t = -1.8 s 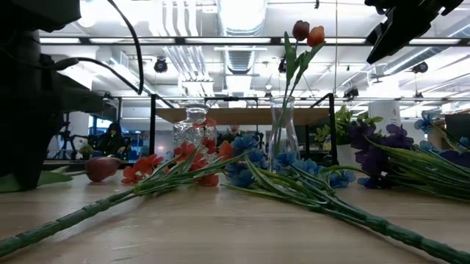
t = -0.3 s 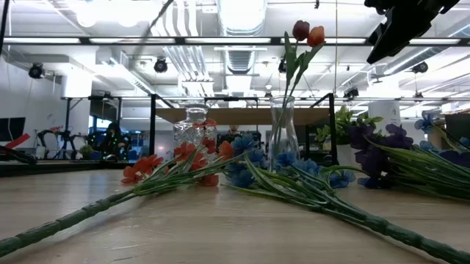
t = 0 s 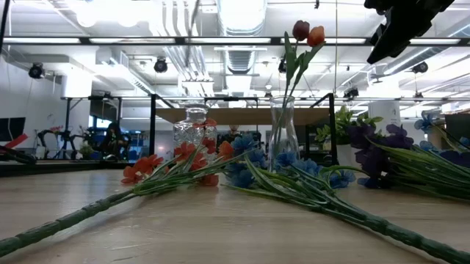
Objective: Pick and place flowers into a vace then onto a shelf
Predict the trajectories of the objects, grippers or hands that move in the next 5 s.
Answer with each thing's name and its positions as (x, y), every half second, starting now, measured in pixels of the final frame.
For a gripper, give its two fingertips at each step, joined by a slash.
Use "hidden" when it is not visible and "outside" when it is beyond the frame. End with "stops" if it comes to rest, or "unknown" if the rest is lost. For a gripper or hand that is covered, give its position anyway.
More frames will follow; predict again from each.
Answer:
dark red tulip: (193, 21) (256, 26) (267, 26) (273, 38) (279, 53) (287, 70) (295, 79) stops
robot's left gripper: outside outside outside (270, 11)/(271, 10) (273, 29)/(276, 28) (271, 46)/(282, 39) (270, 44)/(282, 34) (218, 11)/outside outside (150, 2)/outside (145, 5)/outside
robot's right gripper: (371, 61)/(370, 63) (371, 61)/(370, 63) (372, 61)/(370, 63) (371, 61)/(370, 63) (371, 61)/(370, 63) (371, 61)/(370, 63) (368, 58)/(367, 60) (352, 54)/(349, 62) (325, 77)/(322, 89) (320, 124)/(322, 134) (306, 119)/(310, 126)

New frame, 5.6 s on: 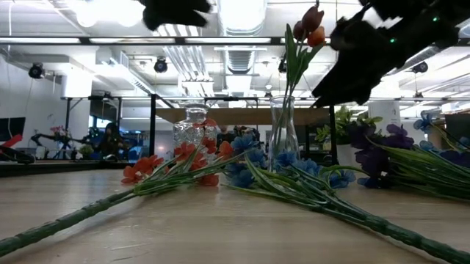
orange tulip: (296, 87) (296, 87) (296, 87) (296, 87) (296, 87) (296, 87) (295, 87) (295, 85) (295, 85) (295, 85) (292, 78)
smooth clear glass vase: (283, 137) (283, 137) (283, 137) (283, 137) (283, 137) (283, 137) (282, 137) (281, 137) (281, 137) (281, 137) (278, 129)
robot's left gripper: (207, 25)/(211, 14) (256, 76)/(266, 72) (264, 90)/(274, 87) (254, 82)/(263, 79) (210, 56)/(215, 51) (182, 47)/(186, 39) (174, 48)/(179, 39) (175, 51)/(180, 43) stops
robot's right gripper: (313, 97)/(315, 106) (354, 78)/(352, 89) (365, 76)/(361, 87) (352, 75)/(349, 85) (310, 92)/(310, 98) (286, 113)/(291, 119) (281, 117)/(288, 122) (275, 116)/(283, 122) (271, 115)/(279, 120) stops

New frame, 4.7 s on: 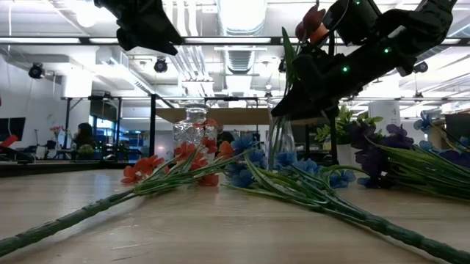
dark red tulip: (294, 79) (289, 67) (285, 55) (284, 47) (285, 42) (286, 37) (290, 43) (292, 48) stops
dark red tulip: (289, 84) (285, 71) (281, 59) (280, 50) (282, 45) (283, 40) (287, 47) (290, 52) stops
orange tulip: (295, 85) (290, 73) (286, 60) (285, 52) (286, 46) (288, 41) (291, 48) (293, 53) stops
smooth clear glass vase: (281, 137) (276, 124) (271, 110) (271, 97) (275, 85) (279, 72) (281, 78) (283, 83) (284, 84) stops
robot's left gripper: (175, 51)/(180, 43) (175, 51)/(180, 43) (175, 51)/(179, 43) (175, 52)/(179, 44) (173, 61)/(178, 53) (175, 59)/(180, 51) (177, 57)/(182, 48) stops
robot's right gripper: (272, 116)/(278, 119) (269, 112)/(276, 116) (262, 88)/(269, 93) (262, 56)/(269, 61) (265, 45)/(272, 50) (271, 54)/(279, 58) (275, 65)/(283, 69) (276, 71)/(283, 75) (276, 71)/(284, 76) stops

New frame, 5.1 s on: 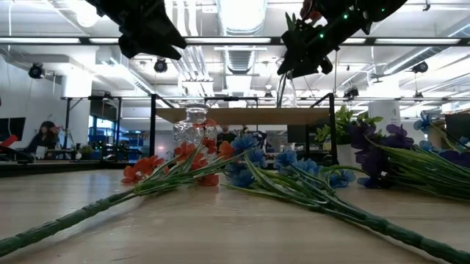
robot's left gripper: (179, 55)/(184, 46) (179, 55)/(184, 46) (179, 55)/(184, 46) (179, 55)/(184, 46) (179, 55)/(184, 46) (179, 55)/(184, 46) (179, 55)/(184, 46) (179, 55)/(184, 47) (179, 52)/(183, 42) (180, 38)/(180, 21) (145, 52)/(143, 29)
robot's right gripper: (278, 74)/(287, 77) (277, 73)/(286, 77) (277, 73)/(286, 77) (277, 74)/(285, 78) (277, 75)/(286, 79) (280, 77)/(289, 81) (283, 77)/(291, 81) (300, 66)/(306, 71) (336, 40)/(339, 52) (382, 4)/(375, 28) (408, 15)/(394, 37)

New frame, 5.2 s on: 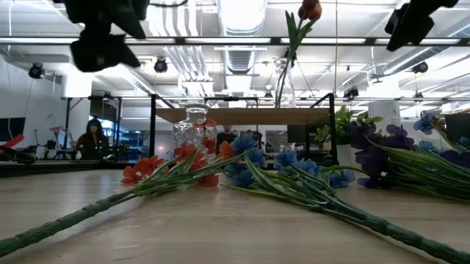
red flower bunch: (147, 187) (147, 187) (147, 187) (147, 187) (147, 188) (147, 168) (147, 144) (149, 76) (156, 23) (173, 14) (203, 28)
blue flower bunch: (317, 197) (317, 197) (317, 197) (317, 197) (317, 197) (317, 196) (317, 195) (317, 194) (316, 193) (301, 185) (266, 165)
robot's left gripper: (138, 63)/(143, 40) (133, 119)/(153, 101) (156, 160)/(183, 148) (150, 163)/(177, 156) (155, 175)/(180, 171) (160, 177)/(170, 175) (168, 159)/(168, 159) (166, 73)/(166, 73) (173, 11)/(173, 11) (114, 20)/(114, 20) outside
robot's right gripper: (402, 33)/(391, 51) (402, 53)/(391, 64) (404, 51)/(393, 63) (407, 48)/(395, 60) (407, 49)/(394, 60) (407, 49)/(394, 60) (407, 48)/(394, 60) (408, 51)/(395, 62) (407, 50)/(394, 62) (398, 43)/(387, 56) (389, 37)/(379, 51)

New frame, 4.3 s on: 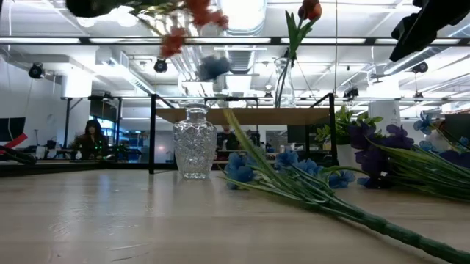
red flower bunch: (162, 9) (191, 23) (220, 37) hidden (207, 11) (199, 16) (195, 26) (201, 39) (206, 62) (207, 82) (208, 83)
blue flower bunch: (314, 192) (280, 173) (246, 154) (231, 186) (229, 191) stops
robot's left gripper: (151, 2)/(151, 2) outside outside outside outside outside outside (196, 6)/(196, 6) (204, 29)/(204, 29) (201, 35)/(208, 31) outside
robot's right gripper: (405, 48)/(392, 60) (393, 38)/(382, 52) (387, 43)/(377, 56) (372, 24)/(361, 40) (363, 12)/(354, 31) (357, 1)/(350, 24) outside/(342, 11) outside/(342, 12) outside/(344, 17) outside/(344, 17) (400, 49)/(398, 67)

